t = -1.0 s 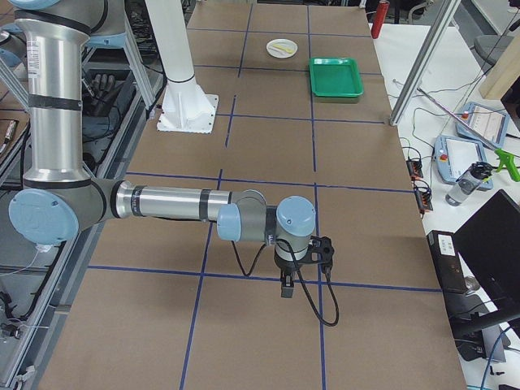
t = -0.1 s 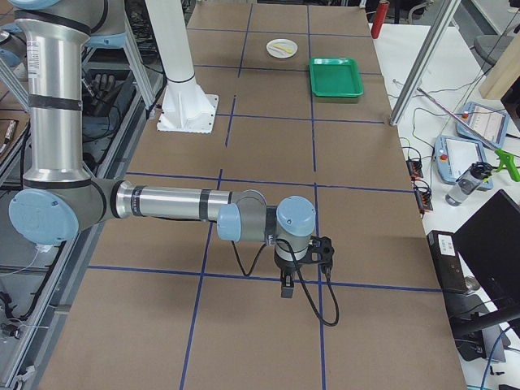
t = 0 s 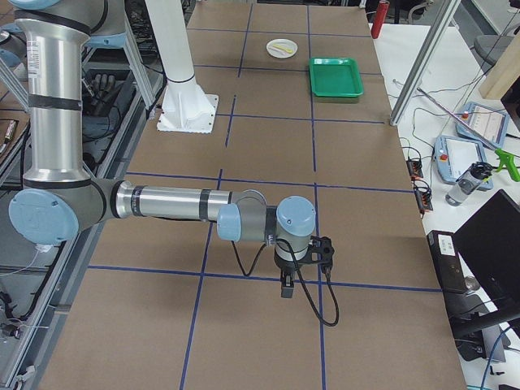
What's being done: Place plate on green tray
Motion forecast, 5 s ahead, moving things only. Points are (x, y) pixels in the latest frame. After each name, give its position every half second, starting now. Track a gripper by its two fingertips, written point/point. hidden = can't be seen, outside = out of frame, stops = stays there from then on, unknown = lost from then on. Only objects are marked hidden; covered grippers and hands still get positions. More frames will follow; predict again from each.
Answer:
white plate with yellow utensil: (282, 48) (282, 48) (282, 48) (282, 48) (283, 48) (283, 49) (284, 48) (289, 43) (309, 44) (324, 55) (333, 66)
right gripper: outside outside (291, 28)/(291, 24) (288, 41)/(288, 37) (286, 42)/(286, 39) (285, 42)/(285, 40) (285, 41)/(285, 39) (289, 36)/(289, 34) (306, 36)/(306, 35) (320, 47)/(319, 45) (328, 57)/(328, 56)

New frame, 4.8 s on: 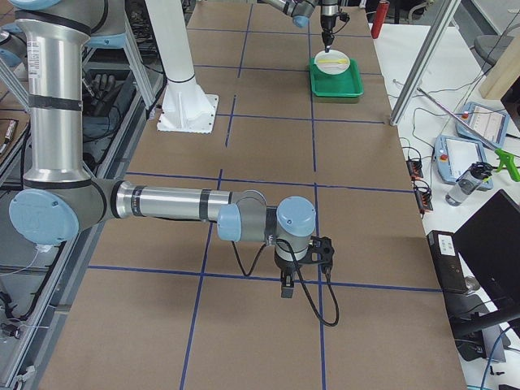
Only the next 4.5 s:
white plate with yellow utensil: (331, 62) (335, 72) (336, 75) stops

